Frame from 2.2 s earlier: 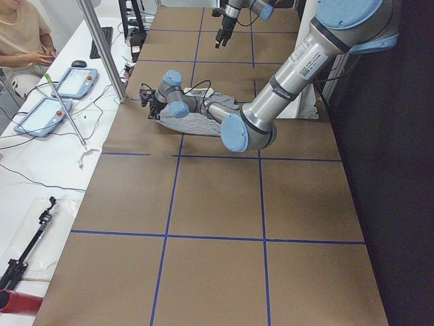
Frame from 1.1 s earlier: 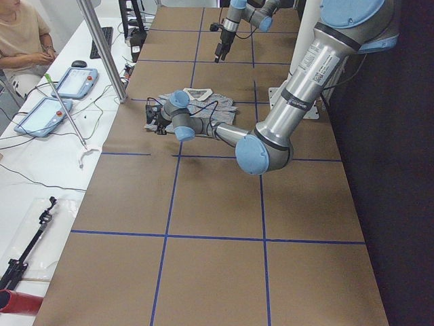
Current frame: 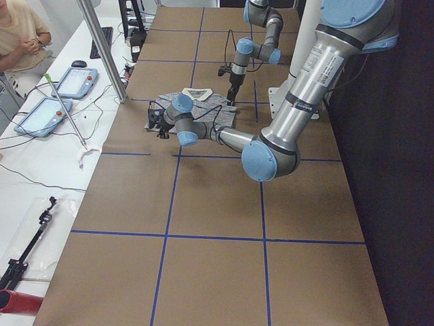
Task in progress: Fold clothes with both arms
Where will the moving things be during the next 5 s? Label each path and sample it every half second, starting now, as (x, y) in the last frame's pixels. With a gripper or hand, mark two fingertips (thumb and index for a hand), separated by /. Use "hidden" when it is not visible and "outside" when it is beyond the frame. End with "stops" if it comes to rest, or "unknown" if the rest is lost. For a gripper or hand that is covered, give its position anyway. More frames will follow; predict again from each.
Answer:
hand on the left: (36, 41)/(41, 46) (34, 42)/(39, 45) (29, 37)/(35, 40) (23, 32)/(31, 35) (18, 24)/(26, 28) (14, 20)/(22, 24) (13, 21)/(20, 25) stops
hand on the right: (33, 41)/(29, 44) (32, 41)/(27, 44) (28, 37)/(23, 39) (24, 32)/(19, 33) outside outside outside outside outside outside outside

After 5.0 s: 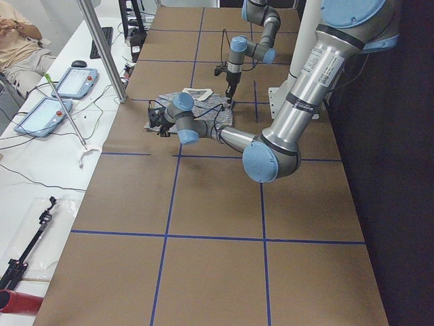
robot's left gripper: (159, 135)/(157, 127) (159, 135)/(158, 127) (160, 135)/(158, 127) (159, 135)/(158, 127) (161, 132)/(160, 125) (162, 131)/(160, 124) (162, 131)/(160, 123) (162, 131)/(160, 123) (161, 131)/(159, 122) (161, 126)/(159, 118) (162, 125)/(160, 116)
robot's right gripper: (227, 101)/(227, 101) (224, 91)/(224, 91) (231, 96)/(231, 95) (224, 94)/(226, 90) (223, 96)/(226, 93) (229, 100)/(232, 97) (225, 100)/(229, 97) (223, 102)/(229, 99) (223, 101)/(229, 99) (224, 101)/(232, 98) (225, 101)/(233, 99)

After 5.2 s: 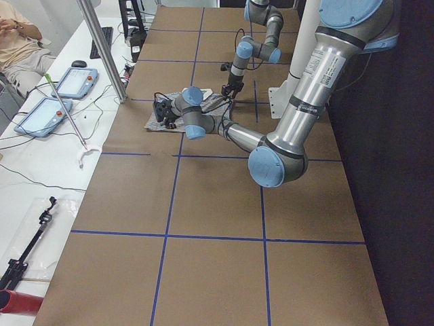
striped polo shirt: (192, 111) (192, 111) (192, 111) (192, 111) (195, 110) (200, 109) (202, 108) (203, 107) (203, 107) (199, 107) (193, 108)
robot's left gripper: (162, 125)/(160, 117) (164, 128)/(162, 120) (164, 128)/(162, 120) (165, 127)/(163, 119) (176, 117)/(173, 109) (208, 120)/(204, 112) (235, 123)/(230, 115) (247, 123)/(242, 116) (247, 123)/(242, 117) (233, 116)/(233, 116) (204, 103)/(204, 103)
robot's right gripper: (225, 101)/(233, 99) (225, 102)/(233, 100) (227, 103)/(230, 102) (228, 101)/(229, 101) (232, 92)/(232, 91) (235, 90)/(235, 90) (237, 91)/(237, 91) (237, 91)/(238, 91) (237, 91)/(238, 91) (234, 88)/(235, 88) (213, 79)/(213, 79)

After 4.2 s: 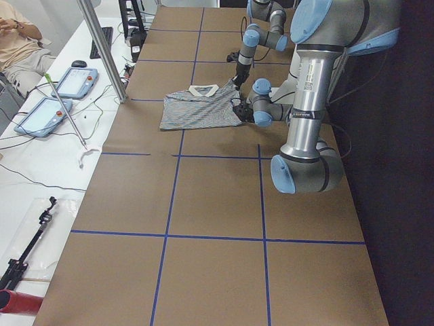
striped polo shirt: (203, 107) (197, 108) (191, 108) (186, 108) (181, 108) (178, 108) stops
robot's left gripper: (245, 122)/(243, 119) (224, 110)/(224, 110) (198, 105)/(198, 105) (189, 109)/(189, 109) (172, 114)/(172, 114) (153, 123)/(152, 120) (153, 122)/(151, 107) (163, 116)/(162, 101) (164, 126)/(168, 111) (140, 160)/(153, 145) (142, 180)/(156, 161)
robot's right gripper: (237, 91)/(237, 91) (229, 85)/(229, 85) (206, 80)/(207, 80) (192, 83)/(192, 83) (180, 87)/(180, 87) (166, 88)/(169, 86) (159, 83)/(169, 78) (163, 77)/(172, 72) (174, 61)/(180, 57) (180, 31)/(183, 25) (195, 6)/(195, 1)

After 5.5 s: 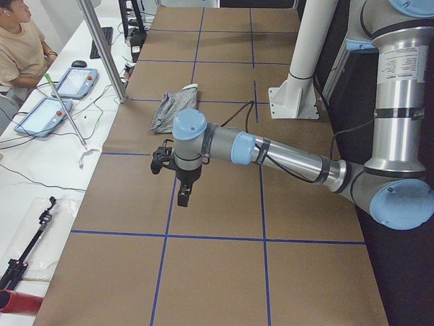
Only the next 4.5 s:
hand on the left: outside outside (55, 53)/(60, 58) (75, 63)/(82, 62) (79, 65)/(86, 63) stops
hand on the right: (50, 60)/(54, 62) (66, 42)/(72, 40) (84, 28)/(89, 25) (102, 27)/(109, 27) (104, 27)/(112, 27) (104, 28)/(112, 28) (104, 29)/(112, 29) stops
robot's left gripper: (187, 210)/(194, 188) (185, 211)/(192, 188) (189, 211)/(195, 188) (194, 222)/(200, 198) (192, 228)/(199, 205) (192, 230)/(199, 207) (191, 228)/(198, 205) (189, 222)/(197, 199) (184, 206)/(194, 185) (186, 196)/(197, 175)
robot's right gripper: (207, 3)/outside (212, 9)/(210, 4) (211, 13)/(209, 8) (211, 13)/(209, 8) (212, 13)/(210, 8) (213, 13)/(211, 8) (213, 13)/(212, 8) stops

